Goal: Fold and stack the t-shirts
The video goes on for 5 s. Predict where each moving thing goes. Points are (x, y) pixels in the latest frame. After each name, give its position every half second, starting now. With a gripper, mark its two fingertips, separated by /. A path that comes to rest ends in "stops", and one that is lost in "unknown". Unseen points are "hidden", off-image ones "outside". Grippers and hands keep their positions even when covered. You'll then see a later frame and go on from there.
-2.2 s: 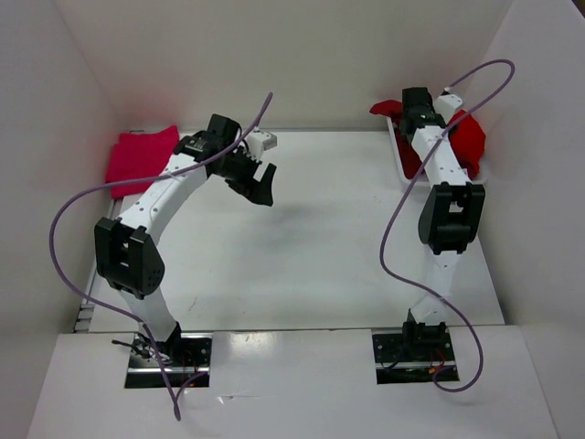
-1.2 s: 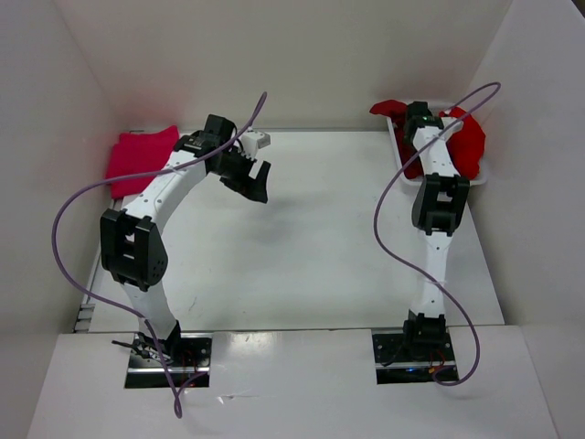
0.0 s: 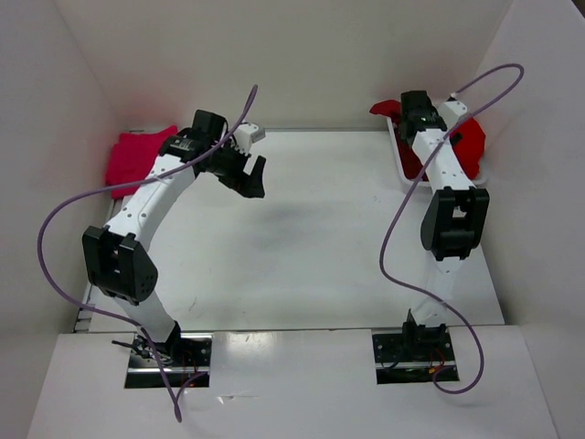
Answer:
dark red t-shirt: (413, 139) (413, 139) (413, 139) (413, 139) (413, 139) (413, 139) (413, 139) (413, 139) (414, 138) (413, 135) (397, 141)
robot's right gripper: (426, 140)/(444, 157) (432, 153)/(449, 170) (427, 161)/(444, 178) (427, 158)/(443, 170) (433, 167)/(433, 167) (418, 165)/(432, 176) (417, 168)/(427, 176) (421, 176)/(421, 176) (419, 154)/(419, 154) (415, 119)/(415, 119) (405, 70)/(405, 70)

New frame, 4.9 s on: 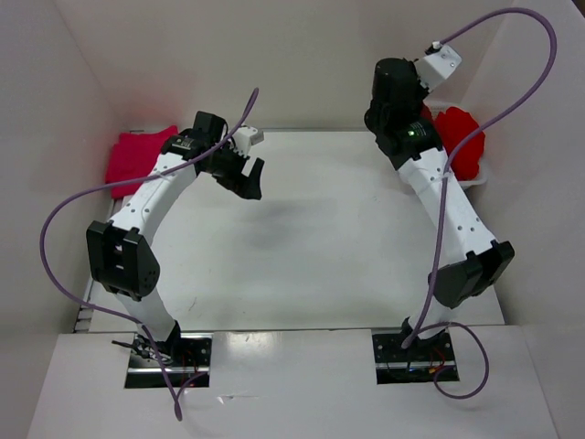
dark red t-shirt: (409, 131) (361, 171) (313, 211) (282, 237) (283, 236) (283, 236) (283, 236) (283, 235) (285, 235) (292, 235) (303, 235)
robot's left gripper: (241, 183)/(261, 197) (227, 171)/(249, 185) (182, 156)/(210, 166) (180, 178)/(206, 189) (177, 226)/(202, 238) (174, 222)/(200, 234) (175, 222)/(201, 235) (187, 227)/(210, 240) (213, 241)/(232, 257) (224, 253)/(238, 273) (232, 271)/(234, 274)
robot's right gripper: (411, 80)/(411, 80) outside (334, 24)/(335, 24) (313, 123)/(346, 124) (267, 272)/(287, 259) (266, 272)/(283, 262) (274, 259)/(283, 254) (290, 242)/(290, 242) (351, 188)/(351, 188) (376, 172)/(376, 172) (386, 160)/(386, 160)

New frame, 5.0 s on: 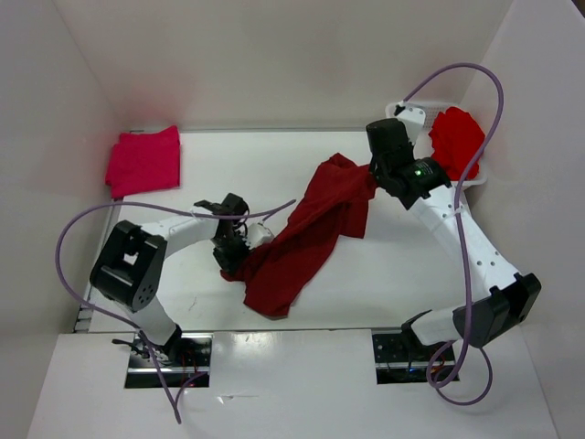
dark red t-shirt: (303, 235) (287, 181) (277, 156) (261, 176) (269, 126) (271, 168) (271, 198) (276, 185) (278, 183) (263, 230) (265, 241)
robot's left gripper: (233, 274)/(233, 274) (196, 156)/(196, 156) (156, 125)/(156, 125) (176, 206)/(176, 206) (146, 71)/(146, 71) (167, 181)/(167, 181) (176, 210)/(176, 210) (117, 51)/(117, 51) (160, 194)/(160, 194) (155, 258)/(155, 258) (153, 254)/(164, 275)
robot's right gripper: (386, 160)/(386, 160) (394, 116)/(394, 116) (412, 120)/(412, 120) (367, 187)/(367, 187) (413, 58)/(413, 58) (379, 166)/(379, 166) (373, 170)/(373, 170) (466, 38)/(466, 38) (377, 173)/(377, 173) (352, 264)/(352, 264) (337, 295)/(366, 295)

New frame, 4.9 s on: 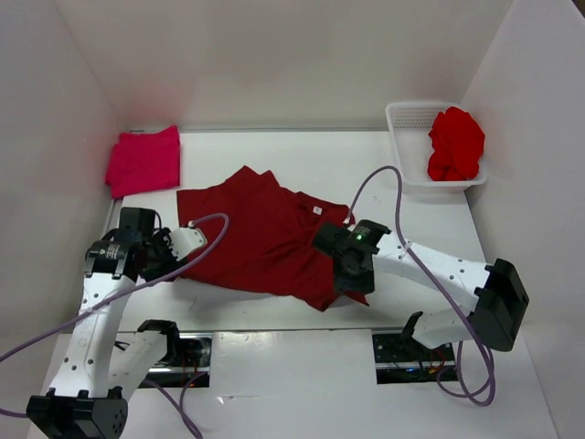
dark red t-shirt: (266, 240) (262, 251) (261, 251) (264, 250) (277, 250) (277, 250) (277, 250) (277, 247) (281, 235) (282, 225) (282, 225)
robot's left gripper: (154, 258)/(163, 273) (148, 219)/(171, 239) (168, 211)/(189, 221) (169, 218)/(190, 225) (172, 212)/(193, 219) (169, 209)/(191, 216) (179, 210)/(196, 214) (194, 207)/(194, 207) (192, 175)/(192, 175) (184, 162)/(203, 168) (168, 201)/(189, 212)
robot's right gripper: (343, 293)/(361, 293) (328, 239)/(352, 243) (338, 218)/(357, 223) (351, 218)/(351, 218) (386, 214)/(400, 227) (318, 175)/(340, 181) (310, 190)/(332, 190) (338, 189)/(338, 189) (377, 183)/(377, 183) (366, 162)/(389, 173) (346, 183)/(376, 189)

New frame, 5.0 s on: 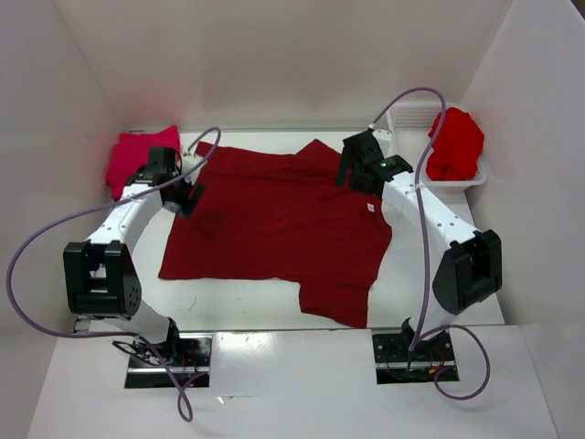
dark red t-shirt: (282, 225) (282, 225) (283, 217) (285, 210) (286, 203) (286, 203) (286, 201) (285, 199) (285, 199) stops
robot's left gripper: (168, 201)/(189, 213) (161, 247)/(181, 259) (165, 238)/(185, 249) (172, 219)/(192, 228) (166, 234)/(187, 245) (169, 245)/(190, 255) (182, 249)/(185, 250) (180, 247)/(180, 247) (164, 249)/(164, 249) (172, 249)/(172, 249) (181, 222)/(181, 222)
robot's right gripper: (346, 183)/(376, 190) (333, 258)/(362, 262) (323, 254)/(349, 260) (334, 215)/(359, 222) (347, 234)/(375, 246) (354, 268)/(378, 283) (352, 263)/(366, 273) (360, 259)/(360, 259) (382, 242)/(382, 242) (369, 235)/(369, 235) (365, 205)/(365, 205)

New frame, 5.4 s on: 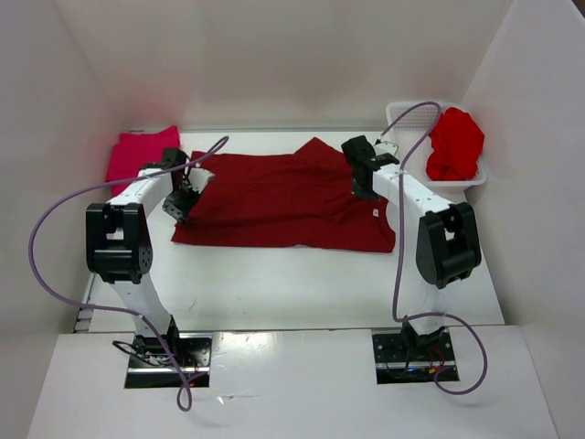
dark red t-shirt: (287, 199) (286, 199) (286, 198) (286, 198) (286, 199) (281, 215) (273, 237) stops
robot's left gripper: (184, 222)/(184, 222) (172, 212)/(188, 219) (153, 205)/(179, 214) (162, 232)/(186, 240) (179, 238)/(179, 238) (165, 257)/(165, 257) (147, 271)/(157, 277) (142, 222)/(161, 235) (274, 228)/(280, 254) (320, 250)/(321, 276) (325, 261)/(325, 276)
robot's right gripper: (369, 196)/(369, 196) (355, 186)/(369, 190) (360, 204)/(380, 212) (373, 238)/(393, 250) (386, 245)/(386, 245) (385, 242)/(385, 242) (380, 257)/(391, 269) (356, 261)/(370, 270) (373, 250)/(382, 264) (400, 239)/(407, 256) (400, 237)/(408, 253)

